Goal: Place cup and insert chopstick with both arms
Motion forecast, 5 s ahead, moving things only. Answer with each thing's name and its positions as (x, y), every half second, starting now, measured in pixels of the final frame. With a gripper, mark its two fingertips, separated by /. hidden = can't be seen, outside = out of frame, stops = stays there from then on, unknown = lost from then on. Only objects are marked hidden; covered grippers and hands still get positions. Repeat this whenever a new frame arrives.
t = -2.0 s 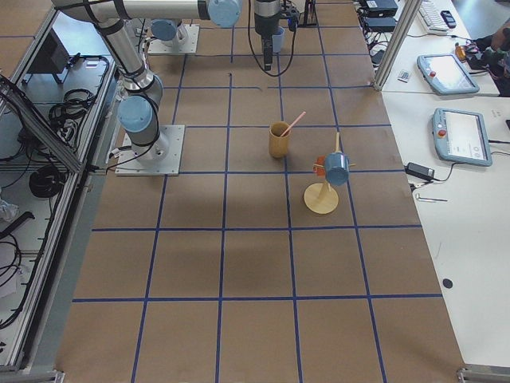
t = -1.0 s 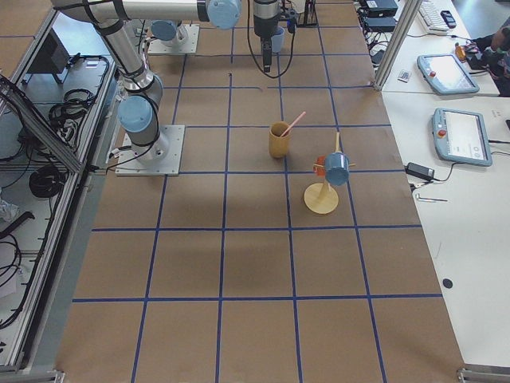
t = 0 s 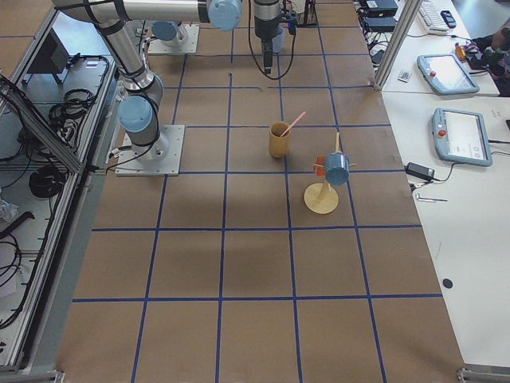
robot's left gripper: outside outside outside outside outside/(276, 1) (272, 12)/(273, 21) (273, 19)/(276, 28) (273, 25)/(276, 34) (274, 34)/(275, 36) (280, 40)/(280, 40) (276, 59)/(276, 60)
robot's right gripper: (266, 58)/(268, 74) (266, 59)/(267, 74) (266, 59)/(267, 74) (267, 59)/(268, 75) (279, 68)/(279, 84) (289, 88)/(286, 106) (297, 96)/(293, 114) (306, 106)/(303, 124) (307, 112)/(304, 130) (309, 115)/(306, 133) (307, 113)/(303, 130)

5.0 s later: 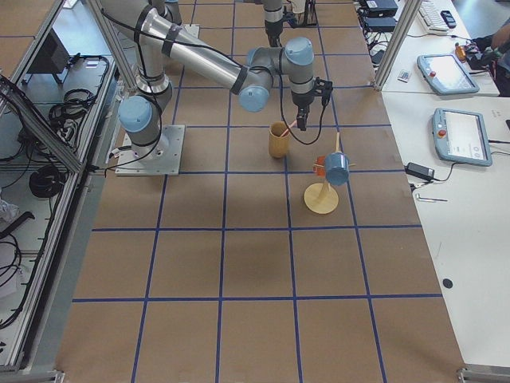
pink chopstick: (289, 128) (289, 128) (288, 128) (288, 127) (288, 127) (290, 118) (299, 93) (303, 73) (298, 64) (292, 56) (287, 52)
robot's left gripper: (276, 58)/(277, 58) (272, 67)/(273, 67) (271, 69)/(271, 70) (271, 65)/(273, 68) (282, 32)/(287, 41) outside/(287, 0) outside stops
robot's right gripper: (307, 114)/(303, 130) (302, 113)/(298, 127) (300, 118)/(299, 124) (300, 119)/(299, 123) (301, 118)/(300, 120) (300, 115)/(300, 117) (309, 93)/(309, 95) (318, 51)/(318, 52) (313, 27)/(313, 28) (304, 30)/(304, 31) (298, 38)/(297, 39)

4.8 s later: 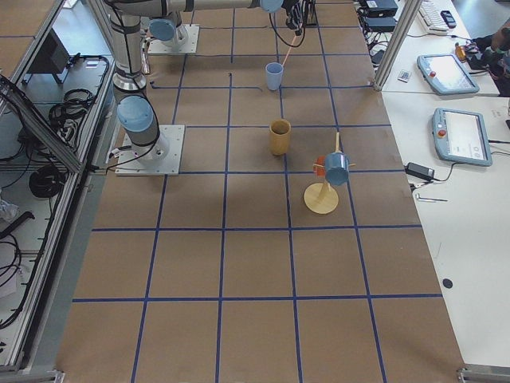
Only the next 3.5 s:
pink chopstick: (289, 50) (283, 55) (282, 59) (283, 64) stops
robot's right gripper: (300, 35)/(299, 37) (295, 40)/(294, 41) (293, 40)/(292, 42) (297, 30)/(292, 41) (295, 36)/(291, 50) (274, 47)/(274, 61) (263, 52)/(262, 67) (261, 57)/(259, 72)

